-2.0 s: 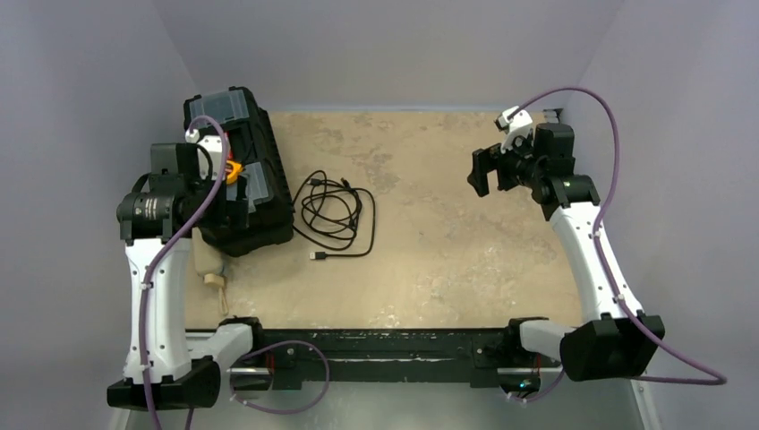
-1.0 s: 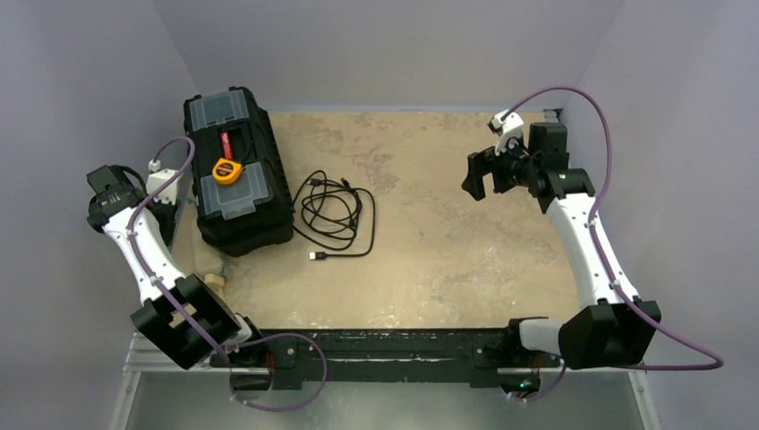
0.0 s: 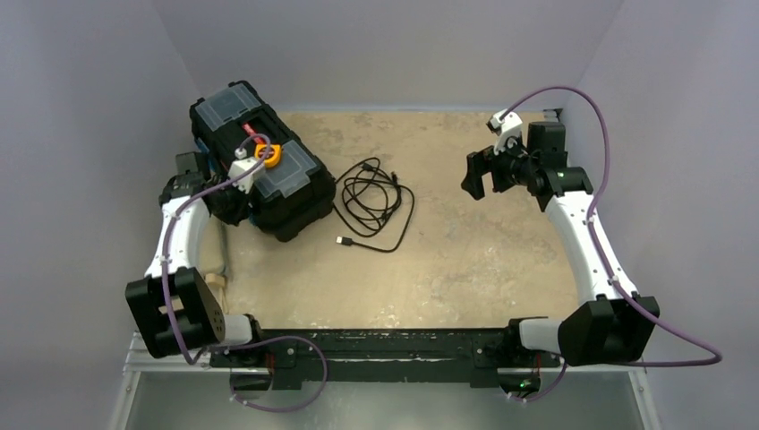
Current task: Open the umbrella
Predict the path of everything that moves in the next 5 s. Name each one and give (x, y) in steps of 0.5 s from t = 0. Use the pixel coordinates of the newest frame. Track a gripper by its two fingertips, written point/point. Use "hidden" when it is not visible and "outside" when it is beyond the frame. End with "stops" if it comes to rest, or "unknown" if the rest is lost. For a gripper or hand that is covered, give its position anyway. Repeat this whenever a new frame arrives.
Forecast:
black toolbox: (262, 162) (282, 124) (294, 113) (302, 106) stops
yellow tape measure: (268, 154) (303, 106) (316, 91) (332, 77) stops
coiled black cable: (374, 202) (388, 196) (388, 196) (388, 196) (388, 196) (388, 196) (388, 196) (417, 198) (457, 201) (478, 203) (478, 203)
beige zippered umbrella case: (209, 244) (209, 244) (209, 244) (209, 244) (209, 244) (209, 244) (212, 241) (277, 227) (351, 218) (371, 212) (359, 211)
beige folding umbrella: (210, 252) hidden (210, 252) (210, 252) (210, 252) (210, 252) (213, 249) (278, 234) (351, 225) (372, 219) (360, 219)
robot's left gripper: (249, 214)/(249, 214) (275, 156)/(275, 156) (277, 133)/(277, 133) (289, 125)/(307, 133) (199, 213)/(235, 205) (188, 266)/(222, 250) (202, 257)/(229, 247) (286, 217)/(302, 217) (402, 213)/(416, 217) (347, 225)/(372, 222) (322, 196)/(351, 196)
robot's right gripper: (463, 182)/(491, 167) (462, 183)/(489, 168) (460, 179)/(487, 165) (459, 175)/(486, 161) (452, 176)/(477, 161) (448, 179)/(473, 163) (449, 179)/(473, 163) (452, 178)/(478, 162) (492, 154)/(523, 144) (456, 175)/(481, 163) (420, 185)/(440, 175)

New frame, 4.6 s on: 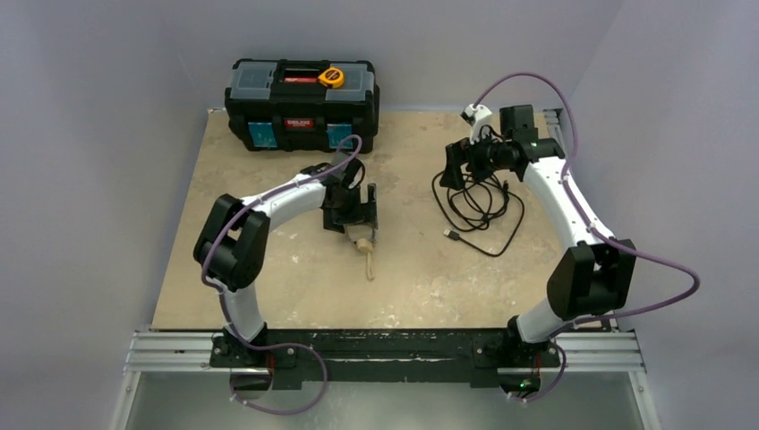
beige zippered umbrella case: (359, 211) (359, 211) (358, 211) (359, 211) (367, 216) (380, 221) (386, 223) (388, 226) stops
beige folding umbrella: (361, 219) (360, 219) (360, 219) (360, 219) (369, 222) (383, 227) (389, 229) (390, 231) (393, 231) stops
robot's left gripper: (345, 230)/(376, 225) (313, 202)/(340, 210) (326, 238)/(337, 257) (338, 229)/(343, 241) (355, 231)/(361, 241) (368, 257)/(373, 265) (383, 251)/(387, 256) (373, 239)/(373, 239) (365, 226)/(365, 226) (369, 236)/(369, 236) (369, 238)/(369, 238)
robot's right gripper: (442, 181)/(466, 167) (401, 193)/(419, 184) (364, 222)/(381, 217) (362, 222)/(369, 221) (370, 225)/(375, 224) (394, 234)/(398, 232) (398, 236)/(402, 234) (399, 237)/(403, 235) (403, 232)/(408, 227) (397, 218)/(409, 196) (390, 238)/(395, 218)

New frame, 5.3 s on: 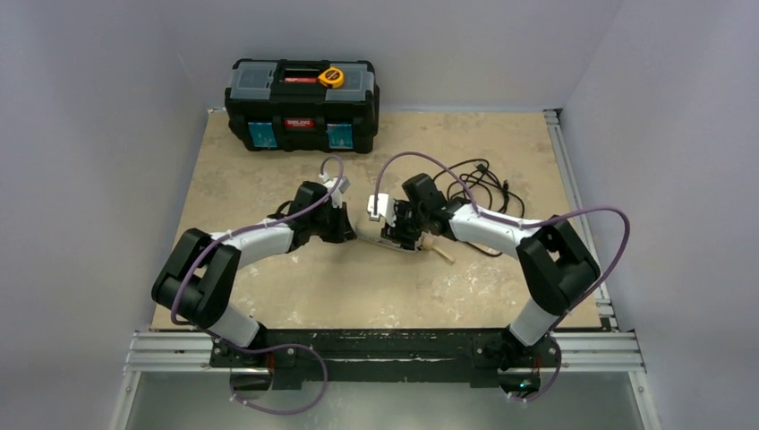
beige zippered umbrella case: (389, 234) (399, 244) (405, 241) (405, 245) (405, 248) (406, 249) (405, 247) (398, 239) stops
beige folding umbrella: (396, 235) hidden hidden hidden hidden (412, 244) (410, 243) (404, 235) stops
robot's left gripper: (355, 236)/(355, 236) (365, 243)/(365, 243) (378, 228)/(378, 228) (371, 249)/(371, 249) (374, 255)/(374, 255) (374, 260)/(374, 260) (383, 250)/(383, 250) (368, 199)/(378, 210) (332, 194)/(353, 216) (374, 223)/(388, 254) (376, 221)/(388, 240)
robot's right gripper: (395, 238)/(397, 223) (415, 254)/(411, 240) (413, 258)/(408, 249) (430, 260)/(420, 230) (421, 261)/(415, 235) (423, 248)/(419, 240) (419, 246)/(414, 240) (414, 239)/(408, 230) (409, 241)/(399, 214) (399, 228)/(399, 201) (412, 205)/(419, 185)

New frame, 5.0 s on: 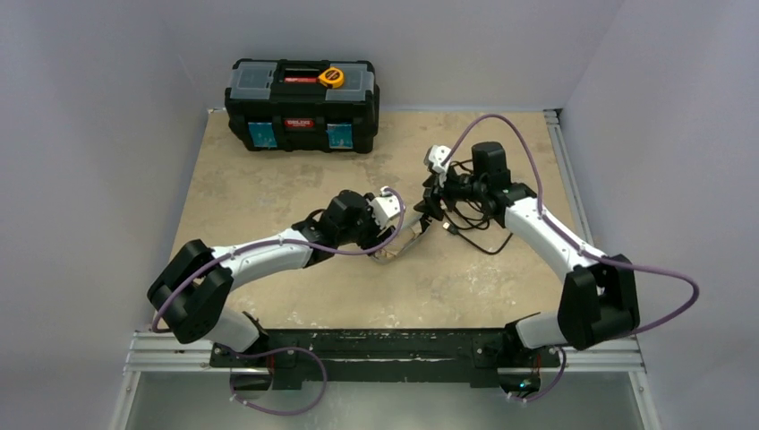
beige zippered umbrella case: (397, 235) (394, 231) (392, 229) (391, 228) (389, 229) (383, 233) (383, 233) (341, 224) (235, 213) (205, 213) (204, 214)
beige folding umbrella: (402, 235) (399, 234) (398, 236) (397, 236) (402, 219) (413, 181) (454, 152) (456, 157) (452, 167) (433, 182) (395, 211)
robot's left gripper: (375, 220)/(387, 237) (358, 207)/(372, 216) (357, 214)/(370, 221) (354, 219)/(368, 225) (335, 219)/(350, 223) (325, 192)/(346, 204) (387, 220)/(396, 238) (315, 232)/(326, 248) (201, 223)/(220, 235) (202, 178)/(229, 191) (333, 172)/(337, 215)
robot's right gripper: (414, 206)/(421, 187) (416, 230)/(416, 215) (402, 242)/(396, 225) (400, 235)/(394, 223) (393, 221)/(393, 218) (414, 185)/(415, 180) (455, 150)/(458, 146) (456, 156)/(460, 152) (454, 164)/(457, 161) (435, 176)/(437, 174) (399, 209)/(399, 208)

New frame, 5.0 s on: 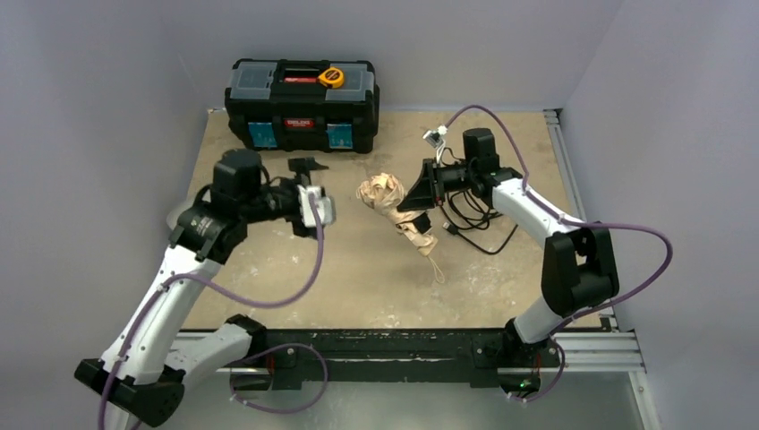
beige folding umbrella: (395, 210) (396, 224) (397, 242) (395, 244) (386, 248) (382, 243) (382, 227) (385, 229) (385, 236) (383, 243) (382, 248)
robot's left gripper: (327, 169)/(333, 212) (386, 207)/(371, 240) (377, 218)/(359, 249) (384, 218)/(372, 238) (365, 240)/(359, 251) (361, 237)/(360, 249) (364, 248)/(365, 251) (369, 252)/(369, 252) (363, 250)/(363, 252) (304, 165)/(322, 202) (364, 239)/(364, 266)
robot's right gripper: (400, 207)/(400, 206) (392, 226)/(392, 226) (391, 236)/(390, 237) (390, 240)/(389, 240) (401, 216)/(392, 209) (433, 182)/(445, 140) (426, 246)/(422, 197) (396, 247)/(389, 205) (395, 238)/(393, 229) (393, 261)/(392, 251) (388, 260)/(388, 251)

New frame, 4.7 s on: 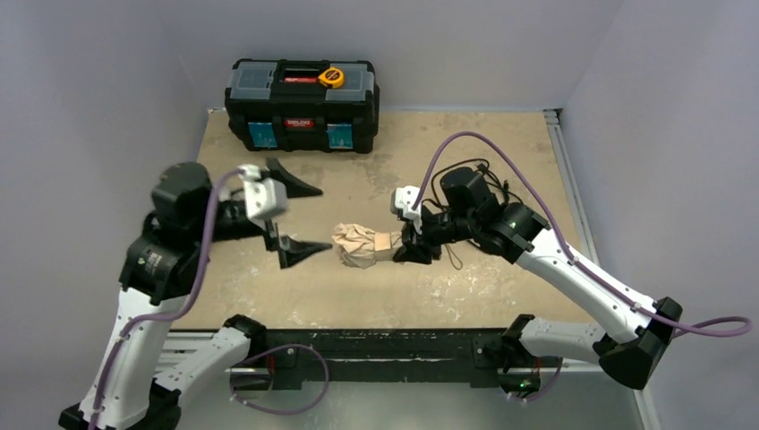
beige folding umbrella: (382, 246) (382, 249) (382, 250) (380, 258) (378, 267) (378, 266) (379, 263) (379, 252) (384, 234) stops
robot's left gripper: (325, 194)/(333, 241) (375, 238)/(374, 260) (382, 244)/(382, 245) (380, 235)/(380, 235) (357, 203)/(364, 214) (370, 250)/(366, 278) (383, 256)/(383, 256) (366, 217)/(366, 217) (352, 250)/(352, 250) (321, 157)/(344, 181) (364, 210)/(361, 260)
robot's right gripper: (394, 256)/(394, 246) (388, 262)/(388, 253) (391, 260)/(390, 250) (392, 253)/(391, 243) (396, 269)/(393, 258) (390, 274)/(388, 263) (391, 273)/(390, 262) (393, 260)/(391, 249) (398, 222)/(401, 212) (394, 247)/(394, 237) (381, 246)/(382, 238)

